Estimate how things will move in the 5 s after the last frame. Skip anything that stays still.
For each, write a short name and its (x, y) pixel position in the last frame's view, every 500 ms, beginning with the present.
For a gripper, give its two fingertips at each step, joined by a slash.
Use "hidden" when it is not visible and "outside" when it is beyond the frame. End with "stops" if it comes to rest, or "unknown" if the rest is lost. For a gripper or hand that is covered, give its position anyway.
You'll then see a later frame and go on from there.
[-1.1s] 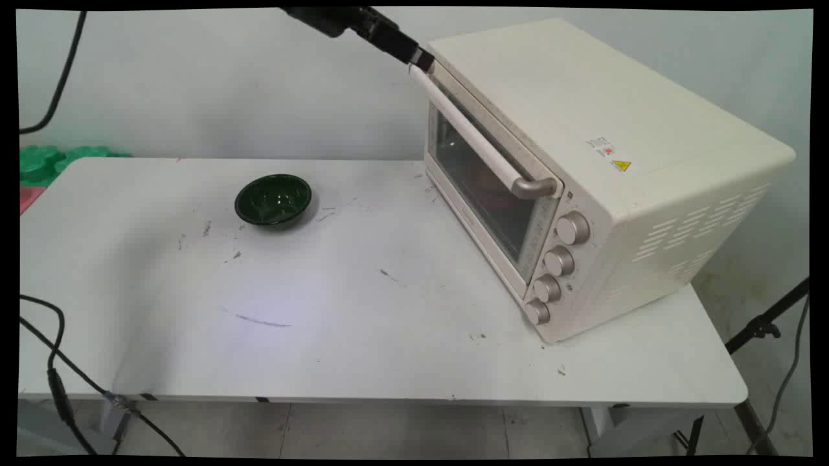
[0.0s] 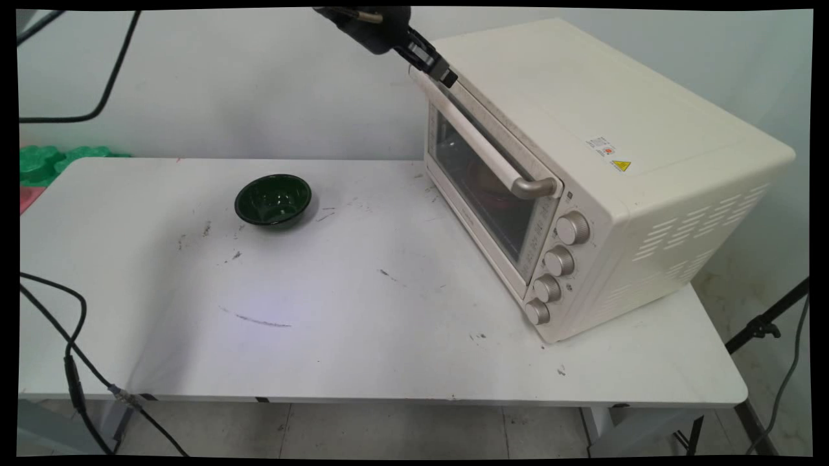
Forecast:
oven door with glass window and handle: (486, 173) (486, 173) (486, 173) (485, 174) (483, 178) (476, 182) (464, 187) (451, 192) (441, 198) (433, 204) (425, 211)
black robot gripper: (453, 83)/(449, 79) (464, 96)/(460, 92) (470, 109)/(466, 105) (471, 118)/(467, 114) (465, 124)/(461, 120) (453, 134)/(449, 130) (438, 148)/(434, 143) (421, 157)/(417, 152) (404, 166)/(401, 161) (387, 176)/(385, 171) (373, 188)/(371, 182)

